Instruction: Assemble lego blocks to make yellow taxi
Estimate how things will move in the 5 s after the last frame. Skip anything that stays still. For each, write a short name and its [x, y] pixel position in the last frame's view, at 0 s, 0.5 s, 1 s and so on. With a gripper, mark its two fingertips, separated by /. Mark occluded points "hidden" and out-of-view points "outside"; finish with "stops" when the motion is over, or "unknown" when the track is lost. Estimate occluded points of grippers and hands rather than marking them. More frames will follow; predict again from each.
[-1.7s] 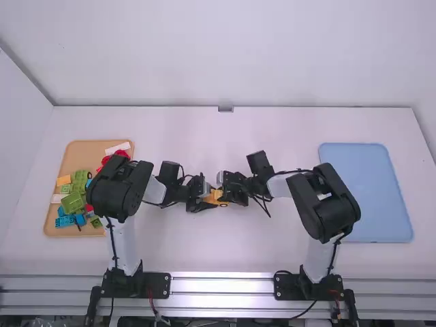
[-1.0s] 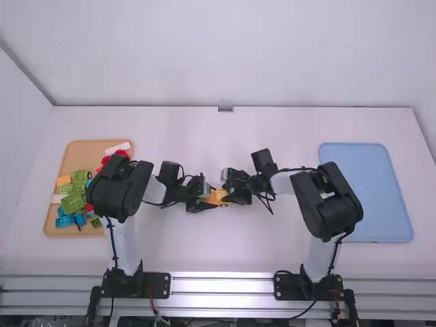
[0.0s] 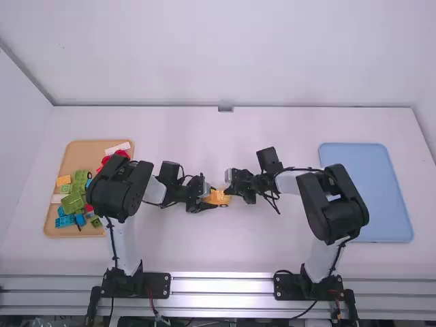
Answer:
robot's left gripper: [216, 191]/[217, 206] [215, 190]/[216, 205] [215, 190]/[216, 205] [212, 188]/[214, 212] [152, 152]/[173, 170] [86, 157]/[118, 150] [71, 167]/[102, 153] [56, 177]/[85, 156] [39, 179]/[64, 156] [52, 179]/[72, 159] [60, 186]/[67, 166]
robot's right gripper: [224, 192]/[224, 192] [224, 192]/[224, 192] [230, 196]/[230, 195] [234, 191]/[236, 169] [216, 189]/[216, 163] [198, 177]/[196, 149] [187, 161]/[190, 134] [188, 160]/[194, 133] [190, 156]/[197, 129] [191, 156]/[199, 130] [194, 157]/[202, 131]

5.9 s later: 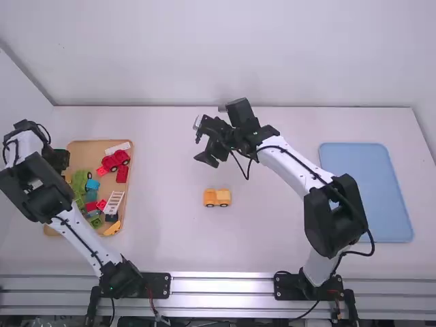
robot's left gripper: [62, 183]/[66, 167] [65, 185]/[68, 169] [65, 183]/[68, 167] [65, 180]/[68, 164] [67, 190]/[71, 173] [60, 184]/[64, 166] [61, 187]/[65, 168] [66, 187]/[70, 169] [56, 185]/[62, 163] [53, 178]/[57, 158] [62, 183]/[67, 163]

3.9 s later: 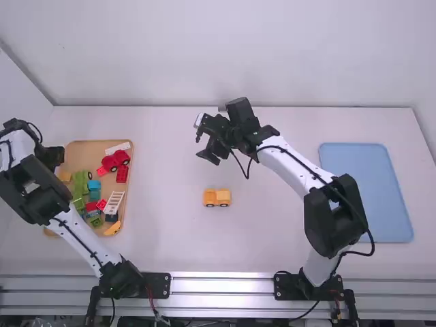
yellow lego brick: [65, 177] [65, 177] [65, 178] hidden hidden hidden hidden hidden [98, 134] [163, 141] [205, 145]
robot's left gripper: [57, 184]/[62, 163] [52, 180]/[57, 159] [59, 181]/[64, 161] [62, 181]/[67, 162] [67, 185]/[71, 169] [68, 182]/[70, 172] [67, 182]/[69, 175] [59, 176]/[63, 168] [79, 143]/[85, 139] [179, 141]/[184, 147] [207, 143]/[209, 151]
robot's right gripper: [198, 154]/[207, 127] [198, 154]/[207, 128] [197, 152]/[206, 126] [197, 152]/[206, 126] [198, 152]/[207, 126] [198, 151]/[208, 125] [200, 152]/[210, 126] [200, 152]/[210, 126] [209, 147]/[216, 122] [208, 153]/[207, 130] [216, 157]/[210, 134]

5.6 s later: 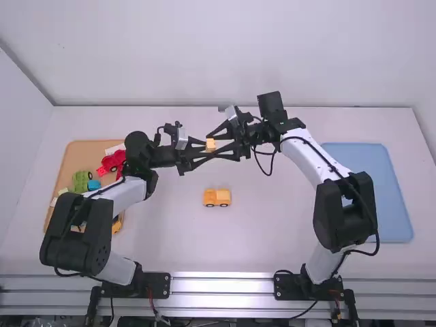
yellow lego brick: [211, 145] [211, 145] [213, 135] [221, 155] hidden hidden [189, 198] [189, 198] [189, 198] [189, 198] hidden
robot's left gripper: [213, 146]/[214, 154] [213, 146]/[214, 154] [209, 140]/[216, 160] [159, 145]/[184, 145] [91, 157]/[122, 144] [73, 187]/[102, 167] [78, 182]/[107, 163] [87, 171]/[117, 156] [117, 158]/[145, 156] [179, 167]/[191, 189] [187, 192]/[188, 205]
robot's right gripper: [211, 154]/[207, 138] [209, 149]/[208, 142] [210, 136]/[211, 130] [225, 151]/[229, 146] [197, 169]/[199, 162] [184, 195]/[184, 189] [184, 199]/[184, 192] [182, 199]/[184, 174] [199, 145]/[214, 121] [238, 159]/[261, 136] [248, 161]/[270, 140]

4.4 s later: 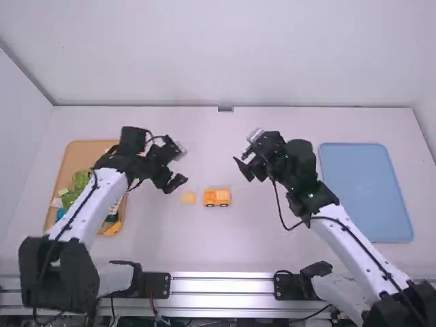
robot's left gripper: [170, 159]/[186, 180] [186, 190]/[188, 206] [189, 196]/[190, 200] [181, 199]/[187, 197] [187, 201]/[188, 191] [181, 200]/[187, 175] [158, 133]/[188, 140] [192, 159]/[189, 187] [192, 183]/[189, 204] [190, 192]/[189, 200] [189, 195]/[187, 202]
robot's right gripper: [233, 157]/[255, 133] [249, 161]/[272, 140] [246, 159]/[266, 137] [246, 156]/[267, 133] [246, 157]/[267, 135] [247, 157]/[267, 135] [247, 157]/[267, 134] [247, 157]/[267, 134] [238, 161]/[257, 136] [239, 161]/[259, 137] [238, 184]/[251, 157]

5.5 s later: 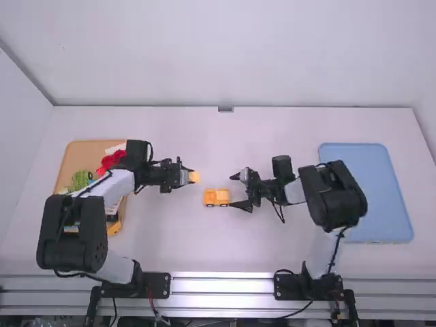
yellow lego brick: [193, 177] [202, 187] [206, 192] [212, 190] stops
robot's left gripper: [193, 172]/[193, 181] [204, 185]/[204, 193] [205, 190]/[205, 197] [211, 182]/[211, 189] [213, 185]/[214, 193] [214, 187]/[213, 194] [216, 184]/[215, 200] [208, 181]/[208, 181] [216, 191]/[216, 191] [215, 190]/[215, 193] [183, 135]/[196, 163]
robot's right gripper: [229, 203]/[231, 178] [218, 205]/[219, 181] [216, 199]/[216, 187] [219, 197]/[220, 183] [220, 199]/[220, 185] [220, 199]/[220, 186] [219, 200]/[219, 187] [219, 201]/[219, 187] [220, 200]/[220, 186] [220, 200]/[220, 186] [226, 205]/[228, 182]

